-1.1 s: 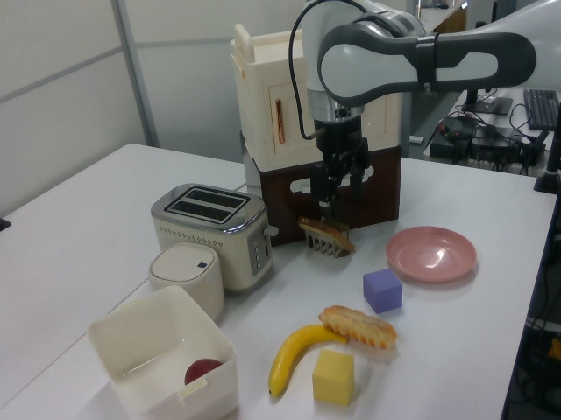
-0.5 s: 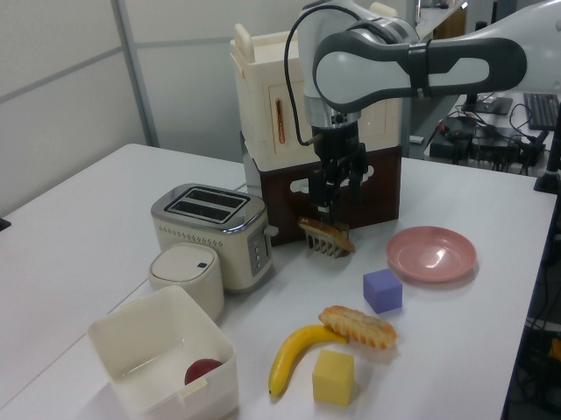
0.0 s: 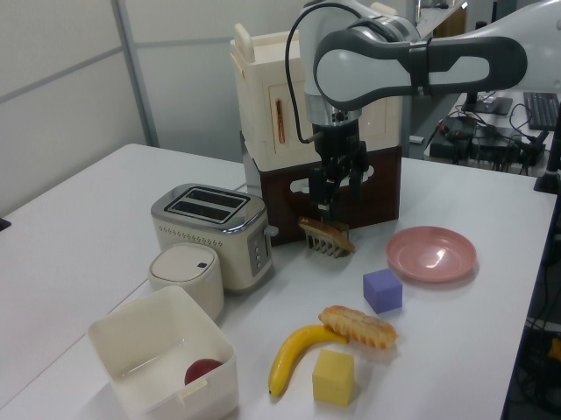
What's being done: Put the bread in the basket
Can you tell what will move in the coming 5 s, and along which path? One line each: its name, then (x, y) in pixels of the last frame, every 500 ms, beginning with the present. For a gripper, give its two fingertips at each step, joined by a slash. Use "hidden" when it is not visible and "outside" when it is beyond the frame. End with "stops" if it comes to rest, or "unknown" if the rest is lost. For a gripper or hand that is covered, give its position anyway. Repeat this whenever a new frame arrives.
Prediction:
long bread roll: (358, 326) (358, 326) (358, 326) (358, 326) (357, 327) (355, 326) (348, 298) (318, 291) hidden hidden hidden
gripper: (356, 199)/(330, 220) (357, 202)/(332, 224) (373, 256)/(353, 282) (386, 289)/(369, 316) (382, 304)/(364, 330) (371, 319)/(360, 335) (363, 308)/(360, 312) (330, 264)/(327, 267) (295, 349)/(291, 354) (288, 392)/outside (305, 295)/(271, 328)

